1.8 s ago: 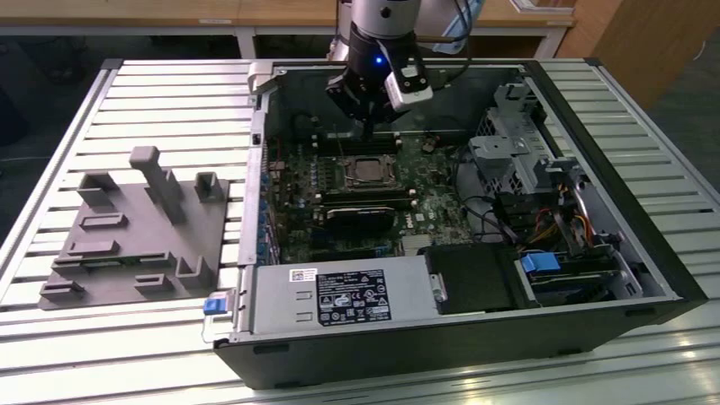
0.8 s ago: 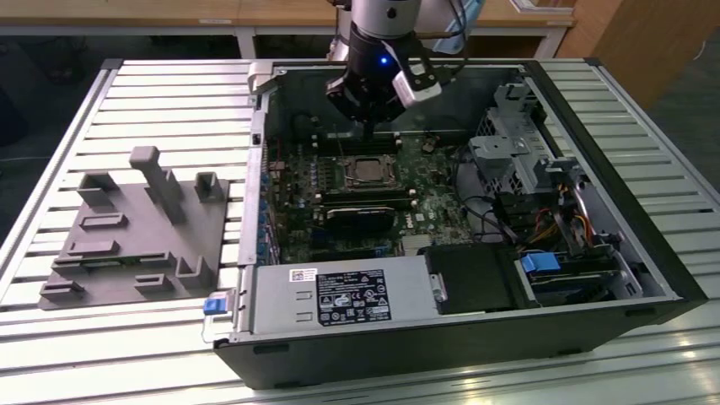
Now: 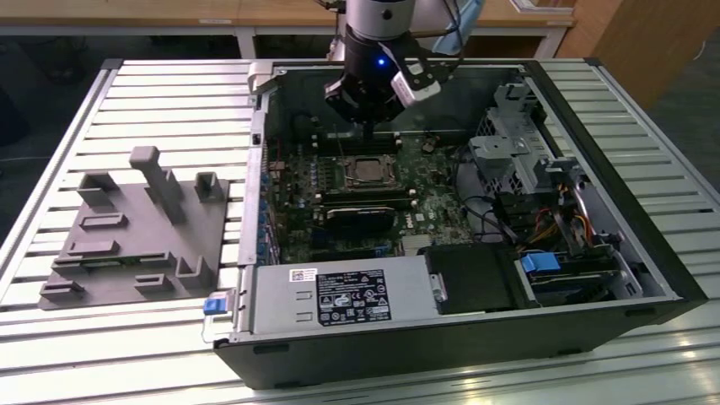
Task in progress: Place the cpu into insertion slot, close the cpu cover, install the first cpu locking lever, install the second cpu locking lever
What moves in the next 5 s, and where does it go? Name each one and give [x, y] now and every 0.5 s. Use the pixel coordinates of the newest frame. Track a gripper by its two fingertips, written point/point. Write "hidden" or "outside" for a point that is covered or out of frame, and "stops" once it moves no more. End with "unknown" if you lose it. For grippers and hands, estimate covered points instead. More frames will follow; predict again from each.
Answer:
gripper: [366, 147]/[365, 148] [362, 148]/[361, 148] [358, 148]/[357, 148] [357, 148]/[356, 148] [355, 148]/[354, 148] [354, 148]/[353, 148] [352, 148]/[351, 149] [351, 149]/[350, 149] [351, 149]/[350, 149] [348, 149]/[347, 149] [343, 149]/[342, 149]

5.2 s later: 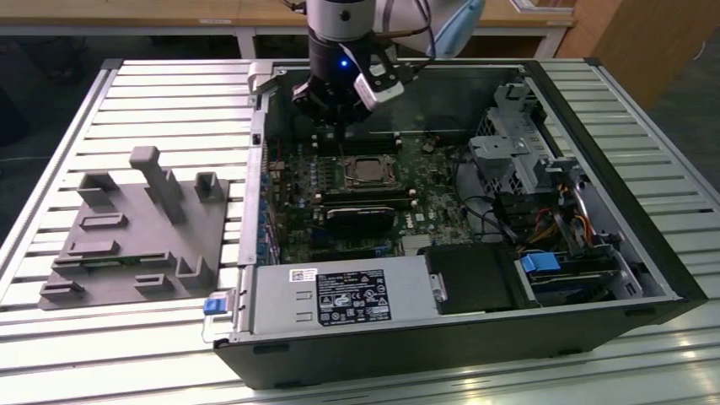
metal CPU locking lever: [340, 142] [340, 142] [340, 142] [340, 142] [340, 142] [341, 141] [343, 141] [344, 141] [348, 142] [353, 144] [357, 146]
gripper: [340, 149]/[339, 149] [337, 149]/[336, 149] [333, 148]/[332, 148] [330, 145]/[329, 146] [330, 143]/[328, 143] [334, 141]/[333, 141] [338, 141]/[337, 141] [339, 141]/[338, 141] [341, 141]/[339, 141] [345, 141]/[344, 141] [354, 141]/[353, 141]

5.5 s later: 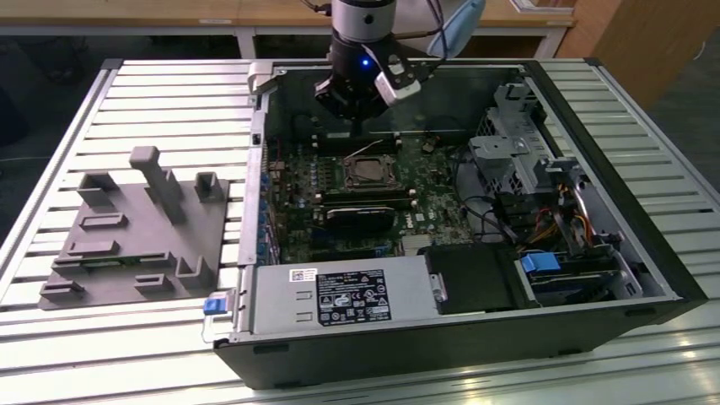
gripper: [356, 141]/[355, 141] [357, 142]/[356, 142] [357, 142]/[356, 143] [357, 143]/[356, 143] [357, 142]/[356, 142] [359, 143]/[358, 144] [362, 145]/[361, 145] [364, 147]/[363, 147] [366, 148]/[365, 148] stops

